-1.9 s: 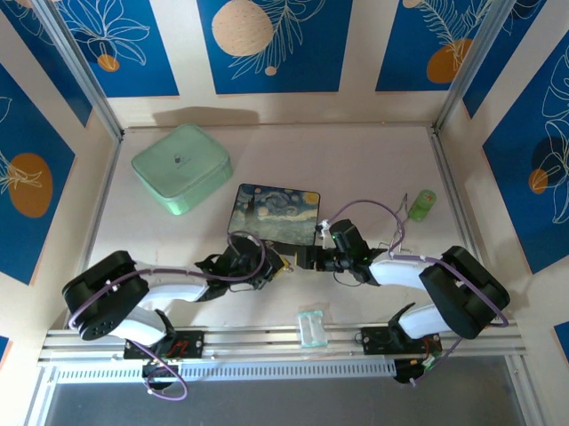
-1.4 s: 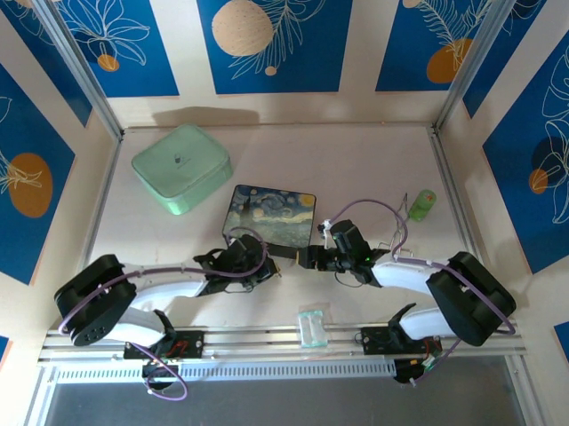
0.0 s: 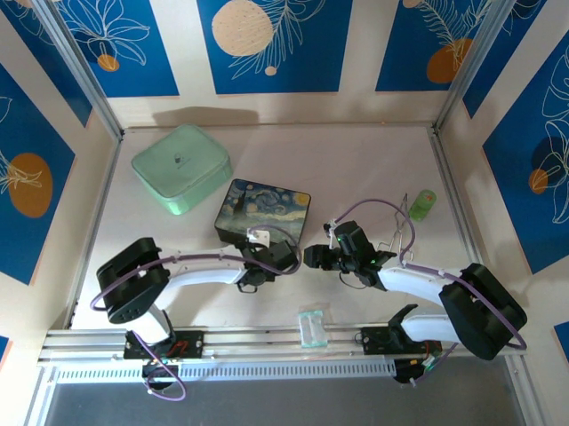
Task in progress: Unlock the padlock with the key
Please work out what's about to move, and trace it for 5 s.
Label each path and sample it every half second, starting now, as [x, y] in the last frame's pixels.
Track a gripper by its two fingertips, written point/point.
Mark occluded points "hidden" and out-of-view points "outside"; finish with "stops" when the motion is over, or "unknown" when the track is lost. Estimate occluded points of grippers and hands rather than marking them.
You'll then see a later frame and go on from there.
Starry Night tin box: [262, 217] [262, 217] [262, 217] [262, 217] [262, 217] [260, 217] [271, 222] [287, 218] [297, 217] [294, 218] [289, 218]
small brass padlock: hidden hidden [258, 262] hidden hidden hidden hidden hidden [303, 260] [307, 259] [311, 258]
small key: hidden hidden [255, 274] hidden hidden hidden hidden hidden [304, 277] [306, 273] [308, 270]
robot's left gripper: [250, 264]/[259, 265] [245, 263]/[267, 264] [208, 235]/[240, 228] [207, 249]/[237, 241] [208, 253]/[237, 244] [208, 252]/[238, 243] [212, 238]/[243, 237] [257, 221]/[275, 246] [276, 224]/[281, 240] [286, 235]/[290, 244] [293, 246]/[298, 255]
robot's right gripper: [306, 254]/[319, 254] [301, 256]/[320, 255] [271, 268]/[295, 260] [253, 267]/[273, 265] [253, 266]/[270, 265] [255, 264]/[265, 263] [275, 271]/[283, 270] [289, 267]/[297, 268] [300, 265]/[307, 266] [309, 262]/[315, 264] [312, 259]/[317, 263]

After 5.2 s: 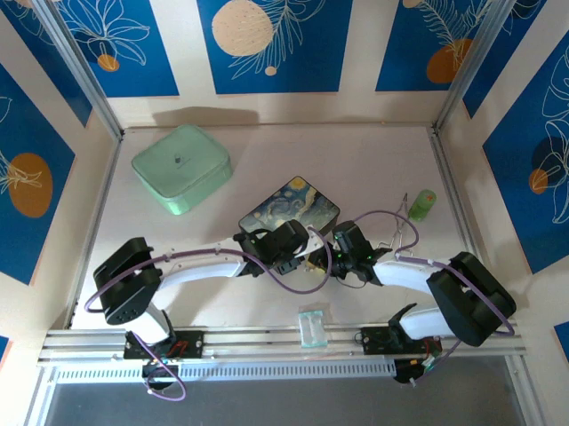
robot's right gripper: [312, 258]/[317, 262] [317, 245]/[321, 249] [315, 257]/[326, 263] [303, 259]/[318, 261] [302, 260]/[312, 262] [307, 261]/[312, 262] [311, 261]/[313, 262] [308, 256]/[310, 258] [313, 244]/[314, 245] stops

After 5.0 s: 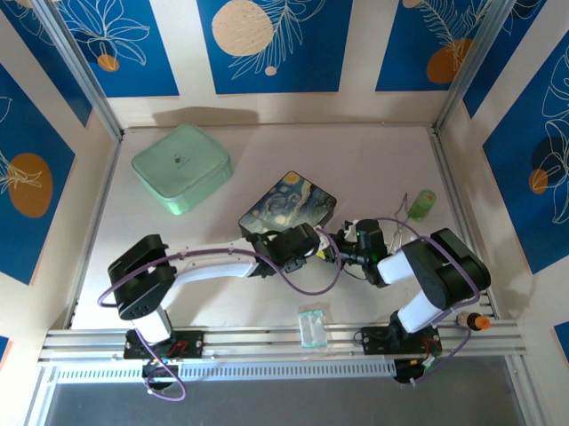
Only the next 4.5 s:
Starry Night tin box: [287, 214] [288, 213] [289, 213] [287, 212] [280, 209] [274, 205] [270, 203] [267, 200] stops
small brass padlock: hidden hidden hidden [330, 247] [329, 253] [330, 258] [332, 259] stops
robot's left gripper: [295, 242]/[299, 250] [296, 242]/[300, 250] [297, 242]/[300, 249] [295, 241]/[300, 251] [270, 235]/[286, 259] [238, 231]/[262, 251] [214, 221]/[241, 236] [205, 215]/[237, 225] [173, 209]/[205, 214] [160, 210]/[192, 210]
robot's right gripper: [314, 241]/[315, 243] [318, 242]/[318, 244] [315, 239]/[316, 241] [329, 235]/[330, 237] [322, 255]/[324, 257] [329, 266]/[334, 269] [337, 268]/[347, 272] [333, 244]/[363, 252] [354, 207]/[386, 207] [366, 200]/[395, 202]

